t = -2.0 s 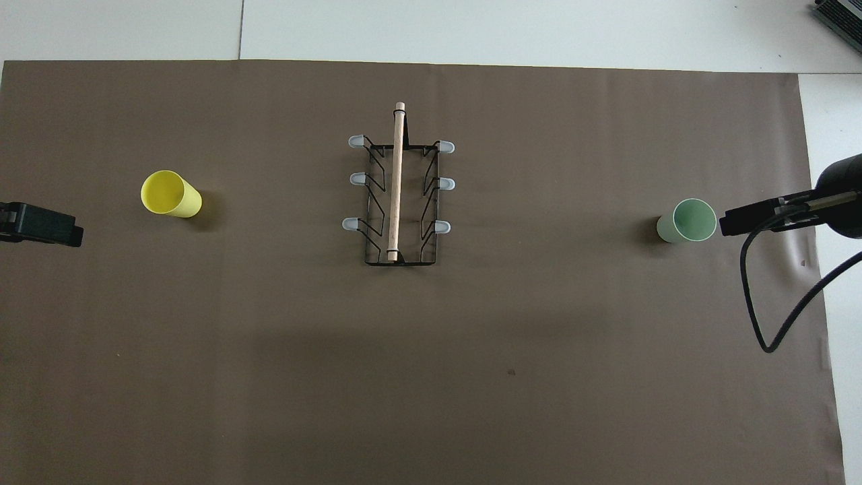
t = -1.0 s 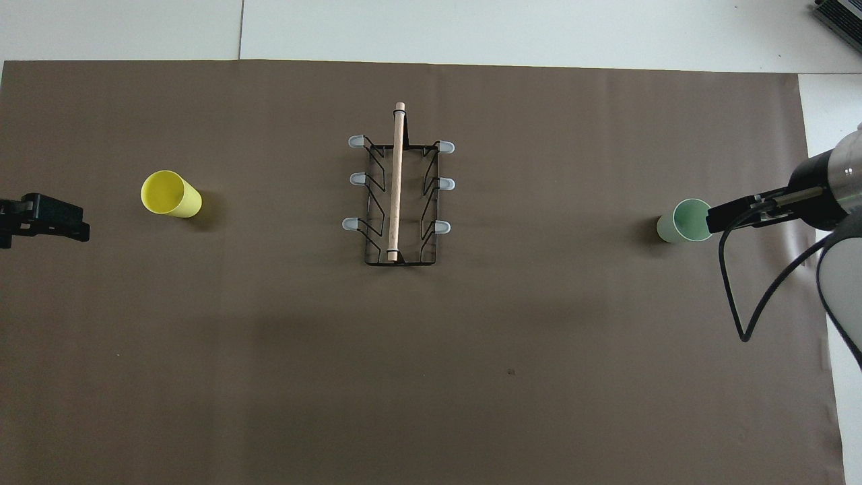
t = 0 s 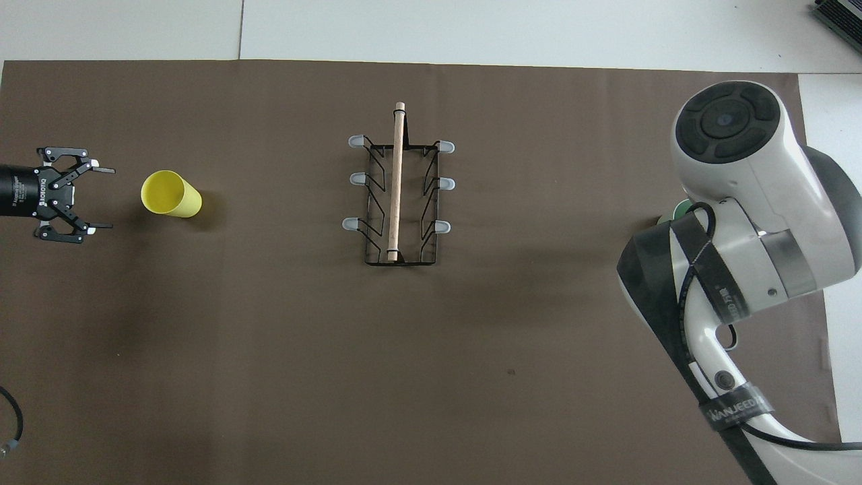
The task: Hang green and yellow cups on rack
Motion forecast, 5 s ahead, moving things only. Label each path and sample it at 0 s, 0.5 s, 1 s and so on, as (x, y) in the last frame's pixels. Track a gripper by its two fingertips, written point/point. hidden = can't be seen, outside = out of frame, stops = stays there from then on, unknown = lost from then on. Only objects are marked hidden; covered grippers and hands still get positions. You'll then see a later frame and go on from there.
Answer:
yellow cup: (171, 194) (171, 194) (171, 194) (171, 194) (171, 194) (171, 194) (173, 193) (174, 190) (184, 181) (196, 181) (197, 176)
robot's left gripper: (109, 174)/(107, 224) (122, 184)/(142, 230) (132, 180)/(157, 223) (142, 180)/(169, 221) (154, 178)/(182, 217) (155, 179)/(183, 218) (166, 180)/(188, 209) (172, 173)/(190, 205) (185, 154)/(200, 189) (195, 161)/(204, 198) (202, 155)/(207, 193)
robot's right gripper: (756, 181)/(716, 235) (751, 183)/(727, 242) (696, 174)/(688, 229) (656, 180)/(650, 230) (649, 186)/(641, 233) (656, 191)/(656, 238) (649, 192)/(662, 236) (655, 196)/(673, 238) (657, 198)/(675, 240) (671, 203)/(688, 246) (689, 204)/(703, 248)

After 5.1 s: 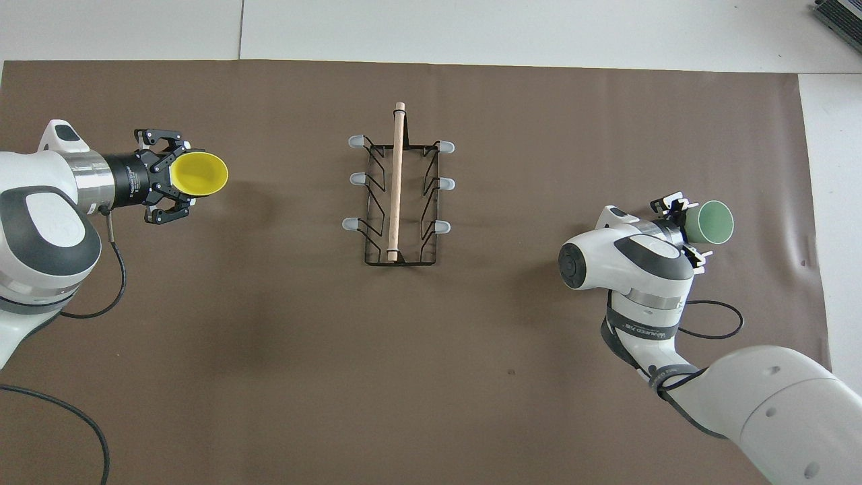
yellow cup: (197, 174) (182, 171) (199, 173) (248, 185) (272, 194) (301, 188) (331, 204) (329, 210) (334, 217) (344, 222) (356, 225)
green cup: (707, 224) (719, 228) (718, 223) (722, 213) hidden (636, 198) (604, 181) (566, 157) (554, 165) (531, 194) (490, 222)
robot's left gripper: (198, 152)/(202, 190) (186, 148)/(182, 187) (200, 149)/(188, 188) (259, 172)/(242, 209) (295, 183)/(270, 218) (320, 175)/(292, 207) (348, 190)/(319, 220) (345, 198)/(315, 227) (353, 205)/(323, 232) (359, 206)/(327, 238) (366, 206)/(327, 246)
robot's right gripper: (696, 205)/(709, 249) (710, 212)/(719, 240) (708, 208)/(717, 236) (704, 187)/(711, 218) (669, 190)/(664, 224) (636, 180)/(620, 213) (588, 155)/(566, 186) (545, 125)/(524, 157) (537, 134)/(518, 168) (518, 166)/(498, 199) (485, 187)/(463, 218)

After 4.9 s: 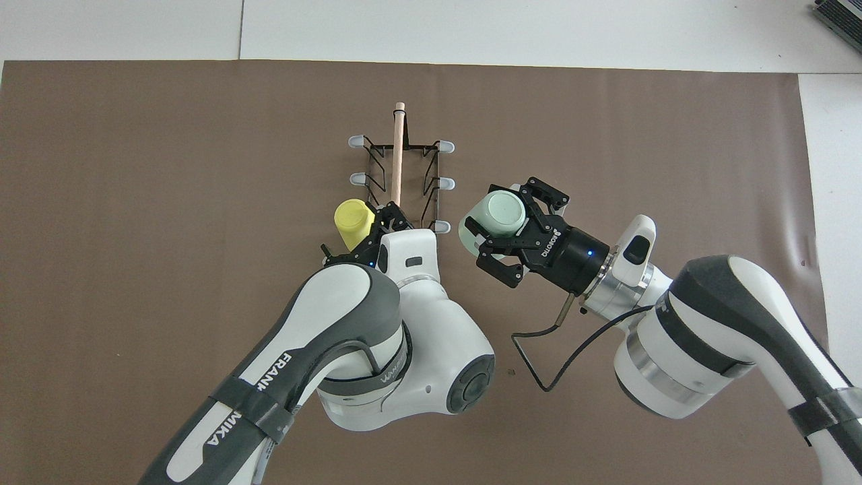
green cup: (493, 221) (473, 226) (463, 224) (441, 230) stops
robot's left gripper: (367, 207)/(327, 246) (341, 178)/(299, 224) (233, 142)/(185, 195) (154, 142)/(99, 185) (124, 181)/(58, 204) (93, 238)/(16, 235) (90, 245)/(11, 240) (89, 247)/(11, 242) (84, 248)/(6, 244) (98, 247)/(21, 242) (95, 247)/(18, 241)
robot's right gripper: (484, 188)/(463, 219) (466, 194)/(444, 222) (459, 193)/(436, 221) (434, 201)/(413, 227) (431, 202)/(406, 233) (455, 199)/(421, 237) (484, 203)/(444, 243) (551, 151)/(517, 206) (615, 140)/(596, 203) (633, 151)/(622, 217) (677, 177)/(646, 228)

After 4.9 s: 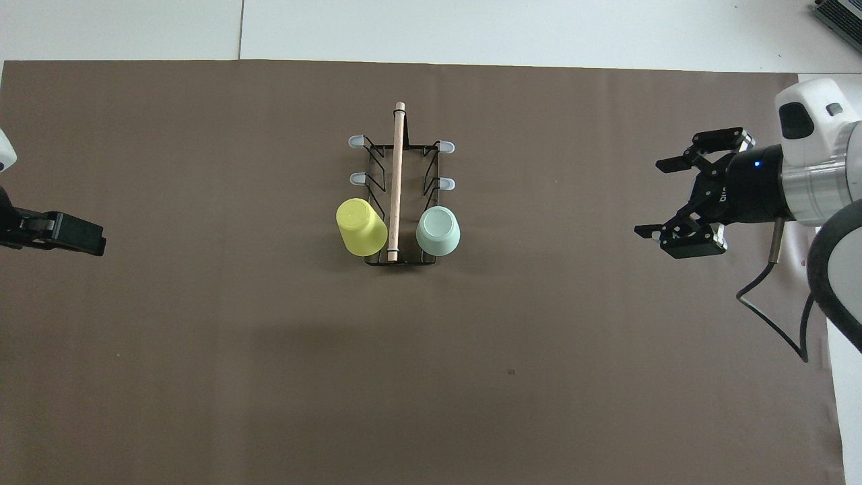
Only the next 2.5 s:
robot's right gripper: (662, 170)/(641, 229) (712, 201)/(662, 234) (761, 202)/(701, 219) (786, 200)/(713, 202) (787, 196)/(714, 194) (789, 197)/(715, 194)

